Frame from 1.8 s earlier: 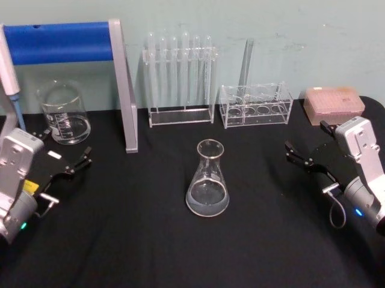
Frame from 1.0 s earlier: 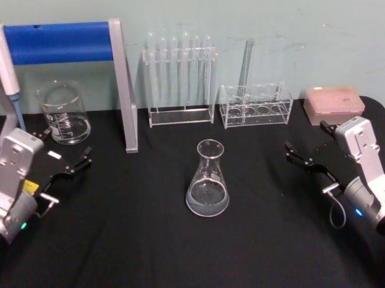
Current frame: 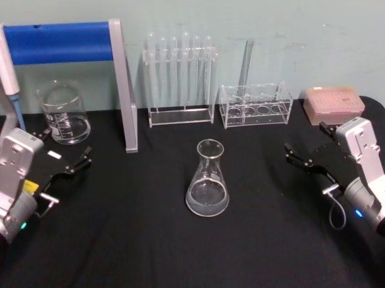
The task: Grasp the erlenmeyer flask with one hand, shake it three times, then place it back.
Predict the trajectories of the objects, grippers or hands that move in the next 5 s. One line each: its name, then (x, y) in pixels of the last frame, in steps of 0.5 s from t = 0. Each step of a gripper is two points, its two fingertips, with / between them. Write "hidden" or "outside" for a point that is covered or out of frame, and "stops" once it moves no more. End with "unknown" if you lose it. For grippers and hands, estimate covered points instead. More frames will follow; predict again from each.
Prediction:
glass erlenmeyer flask: (208, 179) (208, 179) (208, 179) (208, 179) (208, 179) (208, 179) (208, 179) (208, 179) (208, 179) (211, 175) (216, 163)
robot's right gripper: (289, 145)/(322, 125) (274, 157)/(306, 139) (251, 170)/(281, 150) (228, 181)/(256, 158) (212, 179)/(239, 156) (199, 170)/(227, 147) (192, 164)/(219, 141) (192, 164)/(219, 141) (196, 160)/(214, 145) (200, 157)/(212, 147) (210, 138)/(223, 128)

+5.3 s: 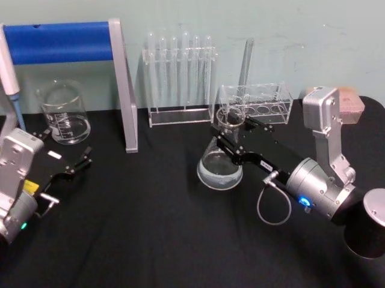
glass erlenmeyer flask: (222, 150) (213, 157) (194, 172) (176, 188) (200, 168) (244, 138) (265, 127) (226, 147) (189, 171) (191, 172) (217, 152)
robot's right gripper: (216, 126)/(230, 116) (215, 127)/(229, 118) (183, 149)/(197, 137) (158, 173)/(171, 158) (189, 143)/(203, 132) (246, 109)/(261, 101) (267, 101)/(283, 95) (219, 120)/(234, 111) (178, 149)/(191, 137) (172, 156)/(185, 143) (222, 119)/(237, 110)

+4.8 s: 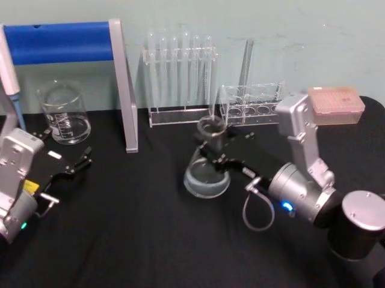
glass erlenmeyer flask: (208, 158) (231, 143) (255, 127) (215, 149) (188, 168) (201, 160) (230, 141) (254, 126) (253, 128) (234, 137) (222, 146)
robot's right gripper: (197, 136)/(211, 126) (249, 104)/(264, 97) (251, 103)/(266, 96) (207, 125)/(222, 116) (177, 144)/(191, 132) (181, 143)/(195, 131) (225, 114)/(239, 106) (260, 97)/(275, 90) (250, 101)/(265, 95) (226, 112)/(241, 104) (216, 120)/(230, 112)

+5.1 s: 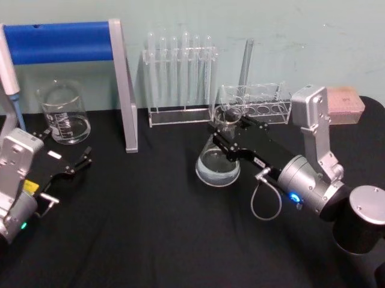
glass erlenmeyer flask: (220, 148) (214, 159) (210, 167) (209, 173) (208, 176) stops
robot's right gripper: (213, 124)/(227, 115) (205, 137)/(219, 128) (200, 149)/(214, 139) (200, 153)/(213, 143) (199, 154)/(212, 145) (199, 154)/(212, 144) (194, 158)/(217, 140) (192, 161)/(220, 139) (204, 169)/(232, 147) (237, 173)/(264, 151) (262, 143)/(294, 126)

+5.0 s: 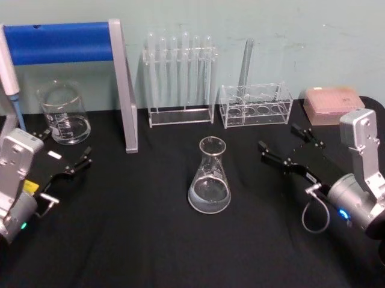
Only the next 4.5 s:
robot's right gripper: (262, 143)/(294, 126) (257, 135)/(291, 120) (255, 137)/(288, 123) stops

